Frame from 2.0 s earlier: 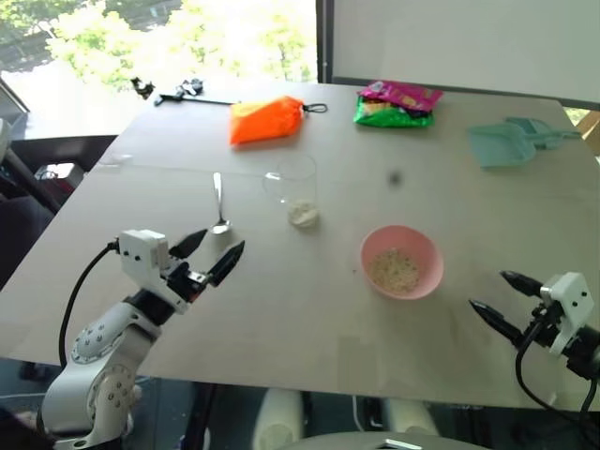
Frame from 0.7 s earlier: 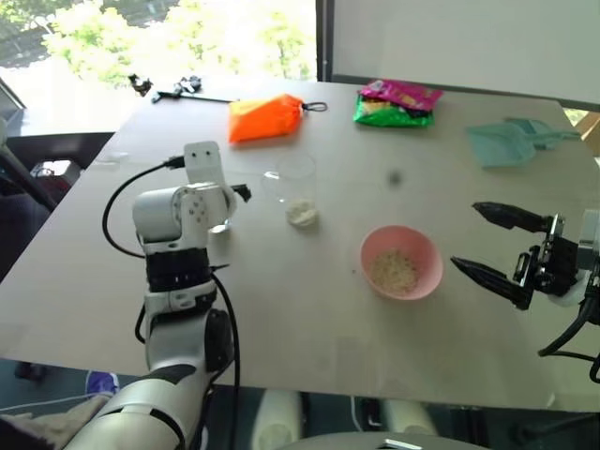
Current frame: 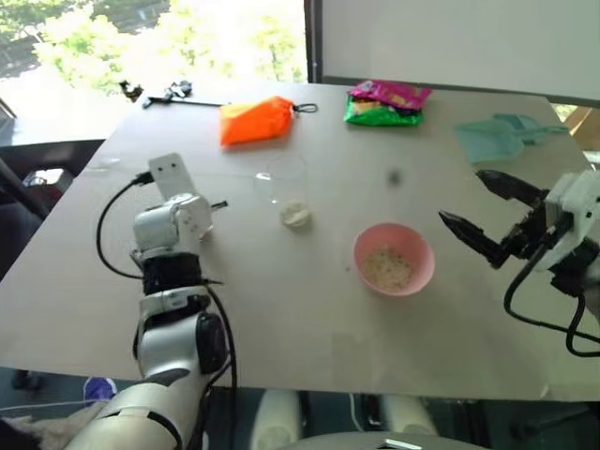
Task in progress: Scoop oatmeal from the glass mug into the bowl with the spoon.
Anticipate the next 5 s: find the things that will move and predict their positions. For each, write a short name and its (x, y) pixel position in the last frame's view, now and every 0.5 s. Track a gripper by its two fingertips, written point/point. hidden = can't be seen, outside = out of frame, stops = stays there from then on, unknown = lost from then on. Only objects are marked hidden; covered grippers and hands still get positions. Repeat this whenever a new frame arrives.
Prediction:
metal spoon: (201, 203) (227, 56) (303, 99) (322, 111) (345, 118) (395, 126) (439, 134) (426, 125) (383, 104) (364, 112) (331, 161)
glass mug: (296, 191) (296, 191) (296, 191) (296, 191) (296, 191) (296, 191) (293, 190) (292, 182) (301, 168) (310, 166) (317, 167)
left gripper: (197, 202)/(203, 203) (224, 58)/(232, 61) (304, 91)/(310, 99) (322, 105)/(328, 113) (284, 110)/(306, 122) (218, 142)/(260, 158) (236, 186)/(261, 194) (261, 167)/(269, 172) (269, 150)/(276, 154) (279, 144)/(285, 148) (285, 145)/(291, 149)
right gripper: (439, 212)/(475, 172) (348, 107)/(383, 80) (320, 62)/(334, 58) (334, 69)/(342, 66) (362, 74)/(367, 71) (424, 84)/(428, 80) (472, 96)/(475, 92) (458, 83)/(462, 79) (411, 55)/(415, 51) (379, 69)/(383, 65) (322, 140)/(327, 132)

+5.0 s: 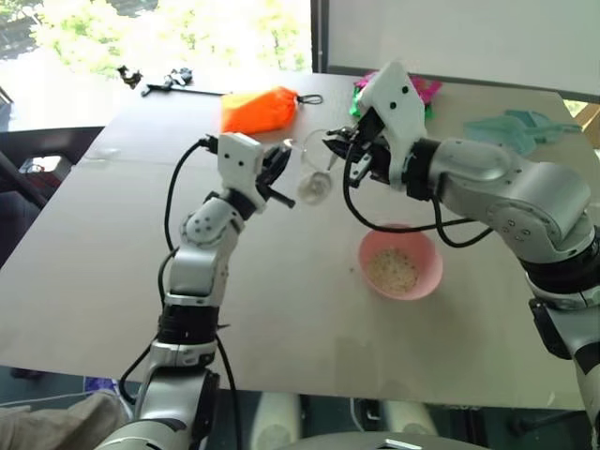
metal spoon: (331, 161) (323, 164) (331, 152) (337, 145) (343, 137) (360, 136) (379, 139) (405, 145) (431, 152) (457, 148) (468, 161)
glass mug: (317, 167) (313, 172) (312, 174) (311, 175) (310, 177) (316, 182) (325, 186) (345, 188) (365, 191) stops
left gripper: (285, 145)/(291, 149) (284, 149)/(290, 153) (282, 151)/(288, 155) (280, 152)/(287, 156) (278, 154)/(285, 157) (286, 158)/(291, 163) (296, 162)/(301, 166) (318, 162)/(322, 166) (340, 162)/(344, 166) (348, 165)/(351, 169) (348, 163)/(351, 166)
right gripper: (322, 140)/(327, 132) (313, 141)/(319, 134) (328, 124)/(333, 118) (341, 110)/(345, 105) (353, 96)/(358, 91) (379, 96)/(383, 91) (405, 101)/(410, 96) (434, 110)/(438, 105) (462, 119)/(467, 114) (498, 117)/(503, 112) (513, 133)/(517, 128)

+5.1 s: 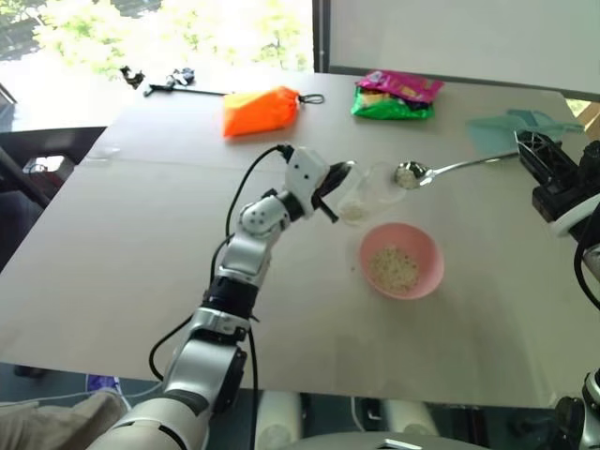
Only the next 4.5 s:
metal spoon: (470, 163) (469, 186) (463, 214) (457, 205) (433, 117) (363, 152) (310, 173) (297, 181) (289, 184) (284, 186)
glass mug: (369, 192) (364, 186) (357, 179) (352, 176) (347, 179) (333, 171) (299, 178) (287, 185) (281, 189) (277, 191)
left gripper: (348, 162)/(352, 166) (341, 155)/(345, 159) (333, 148)/(337, 152) (327, 145)/(331, 149) (319, 149)/(325, 153) (303, 148)/(310, 151) (268, 166)/(274, 169) (255, 171)/(265, 174) (235, 184)/(257, 188) (217, 203)/(247, 210)
right gripper: (516, 136)/(520, 131) (496, 161)/(501, 156) (467, 191)/(473, 184) (455, 180)/(460, 173) (466, 70)/(471, 65) (394, 116)/(404, 107) (412, 191)/(439, 155) (441, 269)/(465, 219) (441, 268)/(464, 220) (453, 271)/(476, 226)

